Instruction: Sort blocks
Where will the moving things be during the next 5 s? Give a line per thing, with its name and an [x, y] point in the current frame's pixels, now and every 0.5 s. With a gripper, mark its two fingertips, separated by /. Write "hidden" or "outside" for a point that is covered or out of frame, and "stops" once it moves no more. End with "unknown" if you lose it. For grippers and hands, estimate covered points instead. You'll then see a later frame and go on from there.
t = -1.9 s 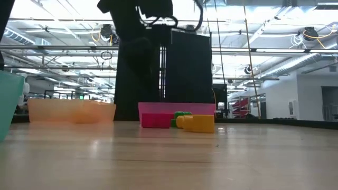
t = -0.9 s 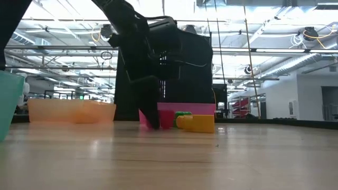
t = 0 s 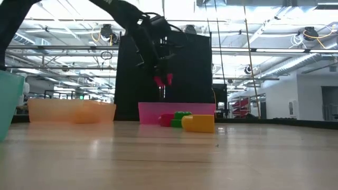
red block: [163, 80] [166, 117] stops
red block: [168, 120] [168, 120] [168, 120] [169, 120] [170, 120] [183, 105] [174, 87] [171, 107] [177, 116] stops
green block: [182, 119] [182, 119] [182, 119] [183, 119] [195, 119] [204, 120] stops
robot's left gripper: [163, 85]/[167, 84] [164, 85]/[176, 81] [169, 91]/[183, 89] [165, 107]/[178, 106] [168, 127]/[182, 126] [184, 112]/[191, 109] [173, 90]/[180, 89] [166, 95]/[182, 92] [176, 74]/[191, 68] [173, 49]/[186, 41] [157, 50]/[167, 45]

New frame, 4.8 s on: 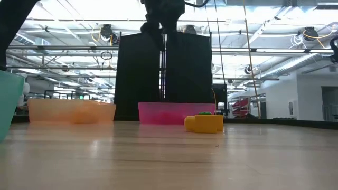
yellow block: [204, 123] [204, 123] [204, 123] [204, 123] [204, 123] [204, 123] [204, 123] [204, 123] [210, 123] [221, 123] [221, 123]
yellow block: hidden hidden hidden hidden hidden [322, 127] [319, 127] [315, 126] [276, 125] [196, 124] [196, 124]
robot's left gripper: [163, 50]/[175, 44] [155, 49]/[162, 44] [150, 49]/[154, 46] [143, 48]/[144, 46] [143, 47]/[143, 44] [144, 47]/[143, 44] [143, 47]/[143, 44] [143, 46]/[143, 44] [143, 46]/[143, 44] [142, 43]/[142, 39] [148, 31]/[149, 22]
robot's right gripper: outside outside outside [250, 115]/[250, 115] outside outside [213, 88]/[213, 88] [320, 90]/[320, 90] [314, 130]/[314, 130] [189, 76]/[189, 76] [295, 42]/[295, 42]

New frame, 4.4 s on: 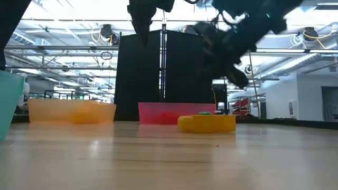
robot's left gripper: [143, 46]/[143, 43] [142, 27]/[142, 18] [184, 53]/[188, 44] [221, 33]/[242, 6] [184, 80]/[215, 64] [187, 111]/[224, 96] [187, 121]/[222, 108] [175, 125]/[210, 116] [182, 123]/[193, 121] [176, 104]/[177, 104] [195, 80]/[207, 71]
robot's right gripper: [194, 86]/[194, 86] [272, 56]/[272, 56] [337, 11]/[337, 11] outside outside outside outside outside outside outside outside

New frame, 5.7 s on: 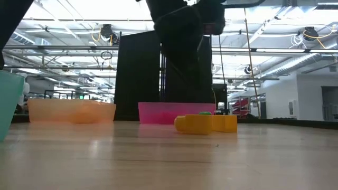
yellow block: [223, 123] [223, 123] [230, 123] [230, 123] stops
yellow block: [193, 125] [196, 124] [205, 124] [203, 123] [210, 123] [204, 96] [174, 72] [102, 80] [82, 90] [82, 96] [83, 101]
robot's left gripper: [199, 92]/[201, 89] [202, 115]/[200, 121] [206, 113]/[206, 122] [205, 105]/[204, 114] [213, 119]/[214, 128] [208, 127]/[212, 134] [176, 77]/[179, 77] [102, 83]/[111, 86] [79, 92]/[93, 95] [75, 88]/[86, 95] [79, 97]/[94, 101]

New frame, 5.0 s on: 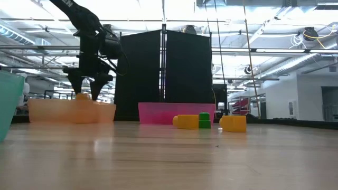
yellow block: [186, 122] [186, 122] [186, 122] [186, 122] [186, 122] [166, 114] [132, 102] [99, 90] [89, 102] [87, 110] [87, 110]
yellow block: [83, 101] [82, 106] [82, 110] stops
robot's left gripper: [79, 97]/[94, 101] [98, 85]/[111, 87] [151, 59]/[166, 48] [175, 101]/[181, 104] [191, 117]/[184, 125] [187, 126]/[186, 128] [153, 84]/[156, 84] [100, 87]/[105, 88] [91, 93]/[102, 95] [152, 63]/[156, 60] [187, 69]/[201, 63]

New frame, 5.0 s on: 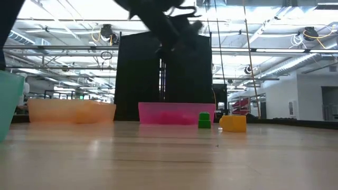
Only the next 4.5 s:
robot's left gripper: [187, 69]/[201, 63] [191, 100]/[212, 95] [199, 125]/[222, 121] [206, 126]/[215, 124] [157, 55]/[163, 51] outside outside [77, 51]/[86, 32] [198, 53]/[219, 34] [236, 83]/[236, 89]

